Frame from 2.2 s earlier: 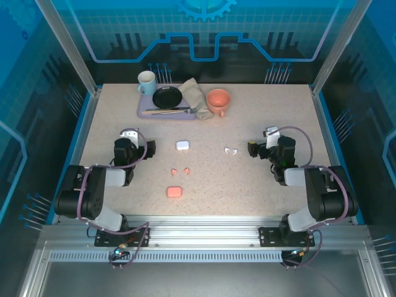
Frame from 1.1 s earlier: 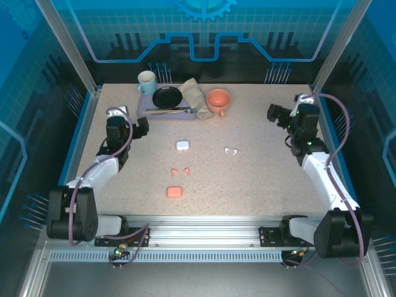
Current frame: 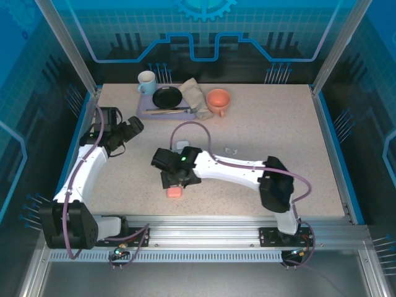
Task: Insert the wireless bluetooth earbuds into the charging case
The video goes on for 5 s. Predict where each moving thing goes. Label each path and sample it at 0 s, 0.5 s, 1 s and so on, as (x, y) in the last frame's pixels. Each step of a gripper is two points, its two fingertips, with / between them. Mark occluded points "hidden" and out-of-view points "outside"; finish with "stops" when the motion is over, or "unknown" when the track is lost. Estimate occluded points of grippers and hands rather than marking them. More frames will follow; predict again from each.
pink charging case: (174, 192) (174, 192) (176, 192) (177, 193) (178, 193) hidden (222, 167) (218, 163) (220, 161) (220, 160) (218, 156)
robot's left gripper: (120, 139)/(138, 126) (112, 142)/(127, 125) (112, 140)/(126, 124) (113, 141)/(127, 125) (118, 140)/(131, 123) (150, 150)/(163, 139) (184, 169)/(196, 166) (199, 166)/(210, 165) (209, 162)/(217, 161) (214, 160)/(218, 160) (216, 159)/(218, 159)
robot's right gripper: (170, 182)/(191, 178) (164, 190)/(184, 188) (168, 193)/(186, 191) (168, 193)/(182, 192) (183, 194)/(196, 194) (215, 177)/(227, 182) (216, 161)/(226, 169) (213, 156)/(221, 166) (213, 155)/(220, 166) (212, 154)/(219, 164) (212, 149)/(222, 164)

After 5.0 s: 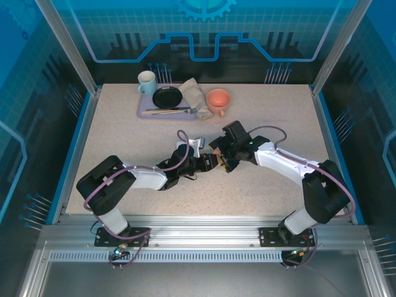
pink charging case: (218, 155) (206, 151) (199, 149) (199, 150) (199, 148) (200, 145) stops
robot's left gripper: (216, 159)/(218, 159) (199, 150)/(201, 150) (198, 152)/(200, 152) (196, 152)/(198, 153) (197, 150)/(199, 151) (198, 147)/(200, 147) (199, 147)/(201, 147) (199, 147)/(201, 147) (199, 147)/(201, 147) (198, 146)/(203, 147) (191, 137)/(201, 139)
robot's right gripper: (213, 149)/(222, 164) (223, 138)/(236, 145) (203, 151)/(215, 150) (206, 150)/(216, 149) (212, 149)/(220, 149) (209, 149)/(214, 149) (206, 150)/(210, 150) (204, 147)/(207, 147) (205, 147)/(205, 147) (206, 147)/(206, 147) (210, 144)/(210, 144)

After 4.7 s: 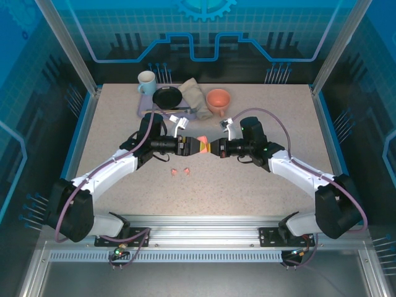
pink charging case: (202, 144) (203, 147) (203, 150) (202, 152) (202, 150) (201, 151) (201, 150) (201, 150) (196, 150) (176, 143) (157, 136)
robot's left gripper: (196, 145)/(204, 146) (194, 133)/(202, 136) (194, 147)/(200, 148) (195, 150)/(199, 150) (196, 152)/(200, 152) (197, 153)/(200, 153) (198, 154)/(200, 154) (199, 154)/(200, 154) (195, 155)/(196, 155) (177, 145)/(180, 147) (157, 139)/(161, 140)
robot's right gripper: (208, 148)/(208, 148) (210, 141)/(210, 141) (209, 149)/(210, 149) (208, 150)/(208, 150) (207, 149)/(207, 149) (207, 149)/(207, 149) (206, 148)/(206, 148) (207, 148)/(207, 148) (215, 138)/(224, 131) (219, 147)/(231, 147) (200, 164)/(213, 163)

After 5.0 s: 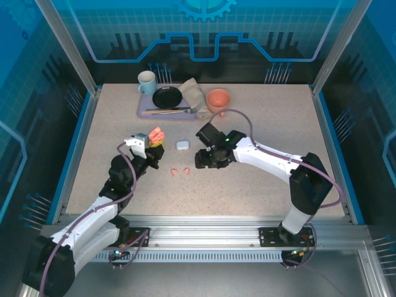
pink charging case: (157, 136) (150, 134) (145, 131) (141, 129) (138, 128) (136, 127) (136, 127) (136, 127) (136, 127) (136, 126) (148, 124)
robot's left gripper: (157, 139)/(161, 140) (158, 138)/(162, 141) (144, 133)/(149, 134) (141, 132)/(146, 133) (139, 130)/(144, 131) (138, 130)/(143, 130) (137, 129)/(142, 130) (137, 129)/(142, 130) (137, 129)/(142, 130) (138, 128)/(143, 129) (150, 127)/(155, 129)
robot's right gripper: (200, 164)/(213, 163) (192, 161)/(204, 161) (175, 164)/(185, 163) (174, 171)/(184, 172) (171, 169)/(180, 171) (172, 171)/(180, 173) (173, 172)/(180, 174) (173, 172)/(178, 174) (174, 172)/(178, 173) (177, 164)/(181, 165) (200, 157)/(203, 158)

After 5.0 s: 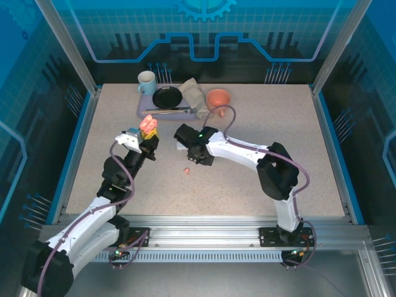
pink charging case: (148, 124) (163, 120) (174, 115) (177, 108) (179, 101) (180, 100) (181, 100) (181, 101) (181, 101) stops
robot's left gripper: (150, 127)/(155, 129) (166, 126)/(170, 128) (175, 116)/(180, 119) (177, 106)/(182, 108) (182, 104)/(186, 107) (182, 104)/(187, 106) (182, 104)/(187, 106) (182, 105)/(187, 107) (183, 106)/(187, 108) stops
robot's right gripper: (199, 157)/(203, 159) (210, 119)/(215, 120) (194, 103)/(198, 104) (188, 102)/(192, 102) (183, 99)/(187, 99) (181, 102)/(184, 102) (181, 102)/(184, 102) (182, 102)/(184, 102) (181, 103)/(184, 103) (181, 106)/(186, 106) (181, 105)/(187, 105)

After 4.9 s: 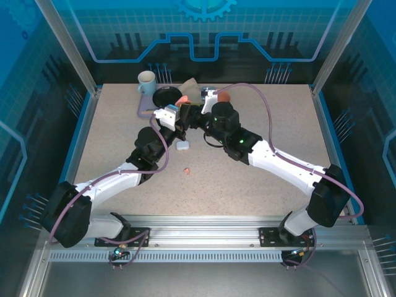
pink charging case: (183, 104) (177, 106) (172, 108) (165, 109) (155, 108) stops
pink earbud: hidden hidden hidden (164, 114) (155, 113) stops
robot's left gripper: (184, 108)/(188, 110) (184, 108)/(188, 110) (179, 107)/(183, 109) (164, 112)/(168, 114) (156, 111)/(161, 113) stops
robot's right gripper: (181, 106)/(187, 105) (183, 104)/(190, 104) (211, 101)/(224, 104) (201, 152)/(220, 152) (184, 167)/(197, 162) (182, 172)/(194, 166) (183, 172)/(192, 169) (184, 172)/(192, 169) (184, 172)/(190, 170) (187, 172)/(193, 170) (199, 163)/(205, 162)

